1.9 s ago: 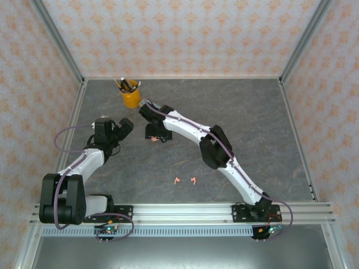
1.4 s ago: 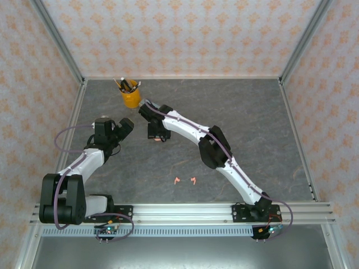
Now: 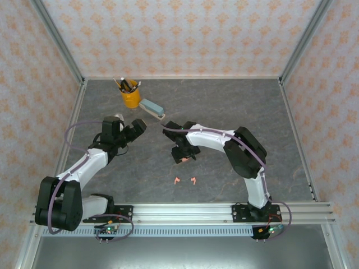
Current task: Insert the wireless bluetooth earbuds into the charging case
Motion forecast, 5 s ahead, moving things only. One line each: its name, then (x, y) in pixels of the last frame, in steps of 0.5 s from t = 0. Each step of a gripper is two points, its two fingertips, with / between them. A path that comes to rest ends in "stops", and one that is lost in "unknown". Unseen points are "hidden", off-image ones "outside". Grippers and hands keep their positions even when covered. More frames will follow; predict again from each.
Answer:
robot's left gripper: (131, 136)/(144, 125) (131, 134)/(144, 124) (132, 134)/(145, 124) (133, 134)/(146, 124) (133, 133)/(147, 123) (134, 133)/(147, 123) (137, 133)/(150, 123) stops
robot's right gripper: (181, 159)/(192, 153) (189, 158)/(201, 153) (183, 144)/(201, 144) (181, 143)/(199, 147) (181, 146)/(199, 150) (179, 149)/(196, 151) (181, 150)/(196, 152) stops

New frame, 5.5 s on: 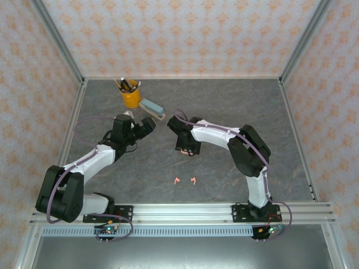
pink charging case: (187, 150) (186, 142) (182, 133) (179, 131) (178, 130) (177, 129) (176, 128) (176, 128) (177, 127) (178, 129) (178, 132)
robot's left gripper: (139, 133)/(153, 123) (138, 140)/(151, 131) (144, 143)/(156, 136) (157, 142)/(168, 139) (166, 139)/(176, 137) (171, 135)/(179, 134) (173, 132)/(180, 131) (175, 131)/(179, 130) (177, 129)/(179, 129) (178, 130)/(180, 130) (174, 135)/(176, 135)
robot's right gripper: (183, 149)/(194, 151) (181, 138)/(192, 142) (178, 130)/(189, 135) (175, 128)/(185, 134) (173, 126)/(183, 132) (172, 126)/(181, 132) (172, 126)/(181, 132) (171, 126)/(180, 132) (170, 123)/(182, 131) (187, 112)/(200, 122) (190, 130)/(202, 135)

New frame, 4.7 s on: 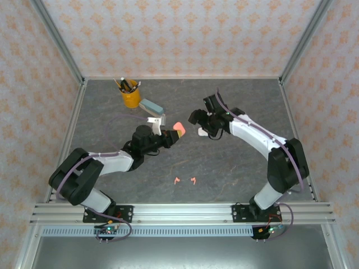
pink charging case: (179, 129) (177, 133) (176, 135) (176, 133) (175, 127) (174, 122) (175, 118) (176, 114) stops
robot's left gripper: (178, 132)/(180, 132) (174, 138)/(176, 138) (175, 137)/(177, 137) (175, 137)/(177, 137) (175, 132)/(176, 132) (170, 118)/(172, 118) (175, 118)/(176, 118) stops
robot's right gripper: (192, 121)/(205, 129) (186, 130)/(198, 135) (179, 133)/(189, 137) (184, 133)/(194, 138) (189, 131)/(197, 138) (192, 114)/(194, 126) (181, 109)/(181, 121) (180, 108)/(179, 117) (180, 108)/(179, 115) (179, 109)/(179, 113) (180, 110)/(180, 112)

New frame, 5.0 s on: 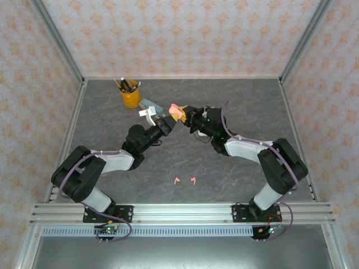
pink charging case: (176, 112) (178, 112) (183, 111) (186, 112) (185, 117) stops
robot's left gripper: (176, 115)/(177, 115) (173, 117)/(179, 115) (163, 116)/(173, 114) (167, 115)/(177, 116) (175, 117)/(183, 121) (184, 121)/(189, 124) stops
robot's right gripper: (180, 110)/(180, 112) (183, 111)/(183, 112) (190, 110)/(190, 111) (189, 105)/(189, 106) (188, 114)/(188, 114) stops

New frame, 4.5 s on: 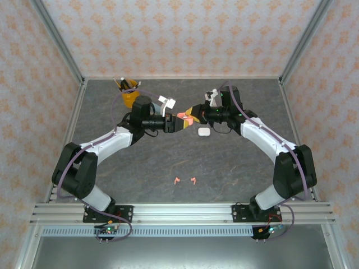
pink charging case: (185, 119) (184, 117) (183, 116) (177, 118) (168, 119) (159, 117) (147, 115) (135, 114) (132, 115) (129, 116) (128, 116)
robot's left gripper: (185, 122)/(189, 124) (186, 122)/(188, 123) (185, 121)/(187, 122) (175, 122)/(177, 124) (170, 122)/(173, 125) (159, 120)/(163, 122) (148, 119)/(152, 120) (136, 117)/(140, 117) (130, 118)/(134, 118) stops
robot's right gripper: (188, 114)/(188, 115) (189, 114)/(189, 115) (189, 111)/(192, 116) (203, 109)/(209, 116) (209, 144)/(220, 150) (202, 163)/(214, 165) (187, 172)/(198, 173) (178, 173)/(188, 176) (172, 175)/(182, 178) (173, 178)/(182, 181) (174, 178)/(181, 181)

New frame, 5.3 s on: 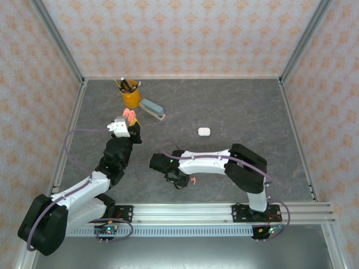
pink charging case: (129, 116) (130, 116) (134, 117) (134, 117) (134, 117) (134, 117) (135, 117) (135, 117) (139, 118) (145, 121) (148, 123)
robot's left gripper: (130, 119)/(134, 119) (131, 120)/(135, 120) (134, 120)/(138, 120) (135, 120)/(139, 120) (135, 120)/(139, 120) (136, 121)/(139, 121) (136, 121)/(140, 121) (136, 121)/(140, 121) (139, 122)/(143, 122) (146, 126)/(150, 127) (151, 127)/(155, 129)
robot's right gripper: (175, 178)/(181, 180) (177, 177)/(181, 178) (174, 162)/(179, 163) (176, 165)/(180, 164) (175, 166)/(182, 164) (175, 165)/(182, 165) (176, 165)/(182, 165) (176, 165)/(181, 165) (177, 164)/(181, 164) (181, 151)/(185, 152) (184, 129)/(188, 130)

